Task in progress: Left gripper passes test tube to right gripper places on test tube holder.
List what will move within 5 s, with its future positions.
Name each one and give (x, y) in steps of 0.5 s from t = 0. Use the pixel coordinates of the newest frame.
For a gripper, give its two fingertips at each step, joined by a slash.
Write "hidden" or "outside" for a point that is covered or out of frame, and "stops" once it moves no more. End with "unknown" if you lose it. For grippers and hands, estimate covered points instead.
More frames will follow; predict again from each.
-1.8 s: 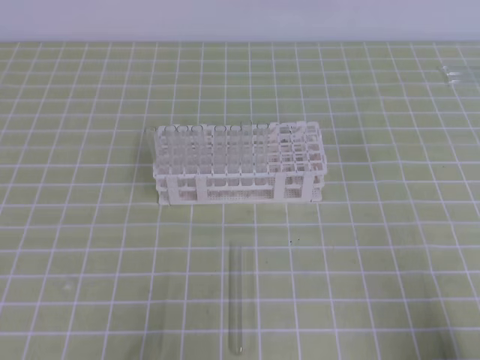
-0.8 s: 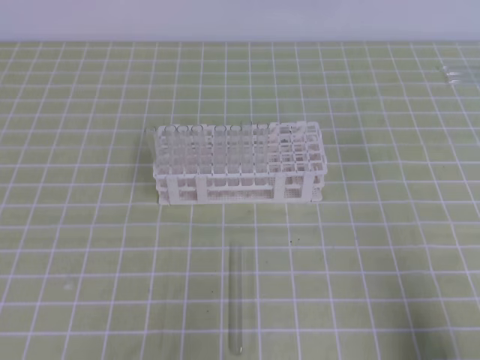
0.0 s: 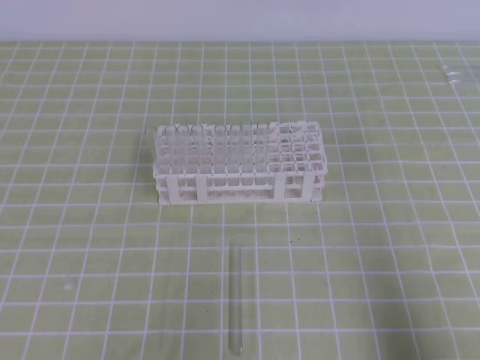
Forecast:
clear glass test tube: (235, 298) (235, 298) (235, 298) (235, 298) (235, 298) (235, 298) (235, 298) (235, 298) (240, 297) (244, 289) (252, 224)
left gripper: outside outside outside outside (213, 302)/(236, 309) (197, 295)/(257, 312) (213, 313)/(260, 323) (216, 317)/(257, 327) (223, 321)/(245, 327) (223, 314)/(238, 321) (226, 242)/(240, 252)

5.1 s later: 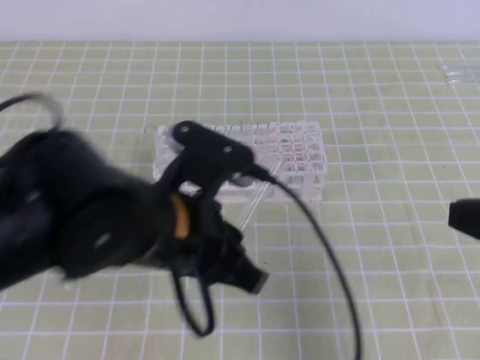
clear glass test tube: (254, 208) (152, 207) (88, 197) (81, 180) (90, 185) (97, 189) (97, 189) (98, 189) (100, 190) (106, 190) (105, 191)
left gripper: (227, 225)/(240, 236) (141, 230)/(158, 238) (89, 221)/(110, 230) (86, 202)/(109, 212) (95, 208)/(117, 218) (102, 212)/(123, 223) (102, 212)/(123, 223) (103, 213)/(124, 223) (104, 214)/(126, 224) (107, 214)/(130, 226) (106, 214)/(131, 227)
right gripper: (451, 220)/(454, 204) (359, 176)/(362, 160) (282, 137)/(286, 121) (213, 125)/(222, 110) (142, 135)/(180, 103) (100, 142)/(155, 101) (77, 144)/(133, 106) (61, 142)/(117, 105) (52, 144)/(108, 108) (59, 138)/(80, 125) (58, 139)/(79, 127)

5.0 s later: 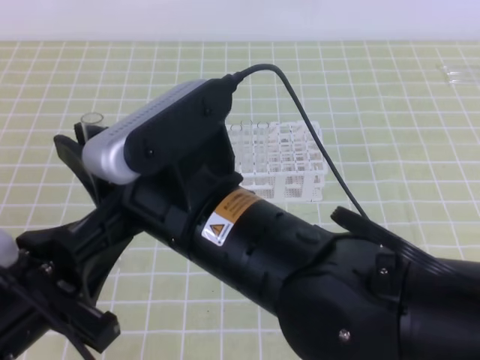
clear glass test tube: (105, 191) (140, 188) (174, 185) (215, 174) (279, 131) (342, 90) (351, 90) (342, 93) (331, 96) (284, 104) (293, 100)
left gripper: (106, 214)/(131, 227) (89, 251)/(111, 264) (73, 287)/(91, 301) (62, 318)/(77, 333) (72, 325)/(86, 340) (79, 330)/(94, 346) stops
right gripper: (58, 139)/(79, 127) (94, 137)/(114, 125) (130, 135)/(149, 124) (174, 124)/(193, 113) (247, 75)/(266, 67) (320, 29)/(339, 24) (326, 33)/(344, 27) (317, 37)/(336, 30) (313, 40)/(332, 33) (266, 48)/(283, 43) (278, 46)/(294, 41)

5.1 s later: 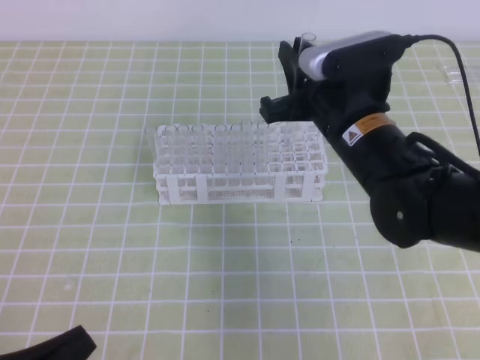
clear glass test tube: (298, 99) (290, 115) (283, 130) (277, 135) (276, 130) (279, 133) (278, 137) (276, 151) stops
right gripper: (283, 45)/(299, 40) (279, 61)/(294, 56) (271, 79)/(285, 75) (264, 86)/(278, 81) (263, 82)/(278, 77) (268, 85)/(282, 81) (267, 89)/(281, 85) (265, 94)/(285, 87) (267, 75)/(288, 67) (271, 51)/(290, 40) (350, 114)/(363, 100)

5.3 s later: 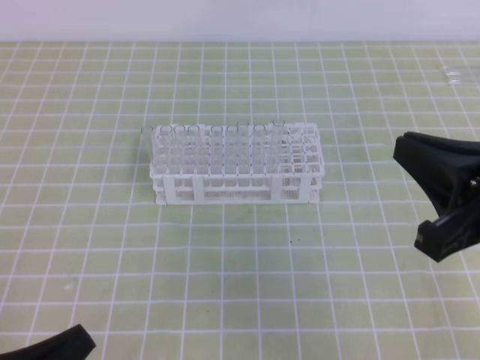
left gripper: (78, 328)/(92, 345) (78, 327)/(92, 344) (77, 326)/(92, 344) (77, 326)/(91, 343) (77, 326)/(91, 343) (77, 325)/(91, 342) (75, 324)/(88, 342) (87, 347)/(101, 358) (50, 308)/(63, 322) outside (0, 310)/(5, 326)

